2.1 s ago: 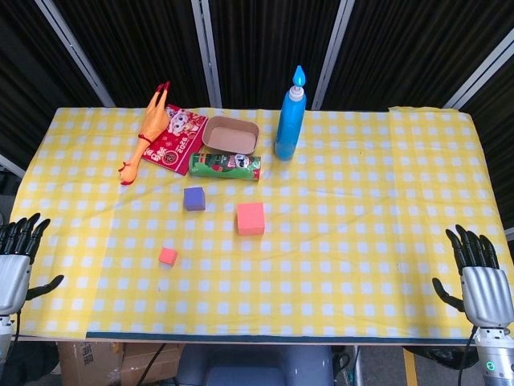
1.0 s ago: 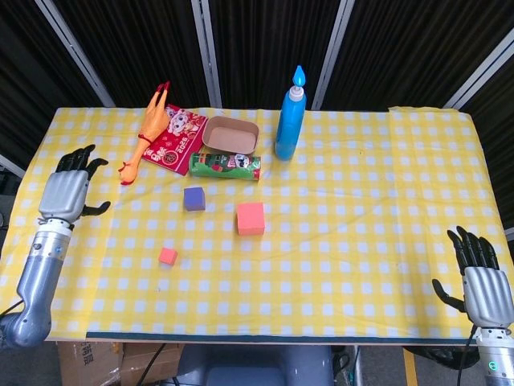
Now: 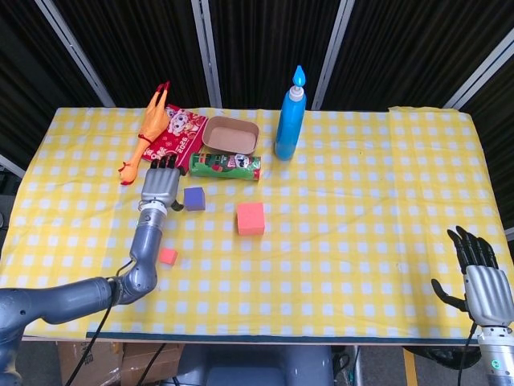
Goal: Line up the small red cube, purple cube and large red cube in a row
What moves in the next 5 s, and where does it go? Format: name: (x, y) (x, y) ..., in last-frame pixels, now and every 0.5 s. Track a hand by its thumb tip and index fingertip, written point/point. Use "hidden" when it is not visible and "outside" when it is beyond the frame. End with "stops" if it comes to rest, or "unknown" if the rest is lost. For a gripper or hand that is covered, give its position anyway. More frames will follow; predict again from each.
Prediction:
purple cube: (194, 199) (194, 199) (194, 199) (206, 199) (223, 214) (230, 221) stops
left robot hand: (182, 207)/(185, 174) (190, 211)/(192, 179) (192, 210)/(195, 187) (202, 207)/(205, 186) (221, 222)/(223, 201) (227, 230)/(230, 209) (228, 232)/(231, 209) (226, 235)/(230, 207) (203, 242)/(210, 215) (181, 256)/(190, 230) (170, 263)/(180, 239)

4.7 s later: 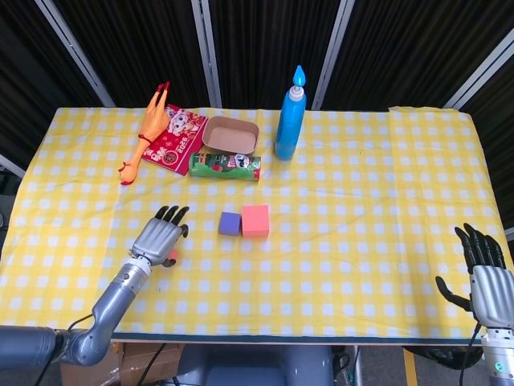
small red cube: (168, 257) (168, 257) (168, 256) (171, 245) (191, 226) (201, 222) (207, 222) (210, 222) stops
left robot hand: (175, 261)/(185, 236) (167, 264)/(176, 241) (162, 264)/(171, 244) (168, 252)/(173, 236) (189, 233)/(191, 217) (200, 229)/(201, 214) (205, 229)/(207, 214) (210, 230)/(212, 213) (210, 232)/(214, 210) (183, 229)/(189, 212) (184, 235)/(191, 220)

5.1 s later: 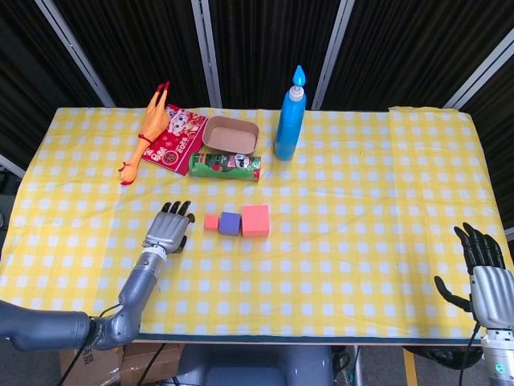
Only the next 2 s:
left robot hand: (186, 237)/(193, 222) (195, 240)/(202, 225) (201, 242)/(208, 228) (201, 242)/(209, 226) (197, 242)/(205, 222)

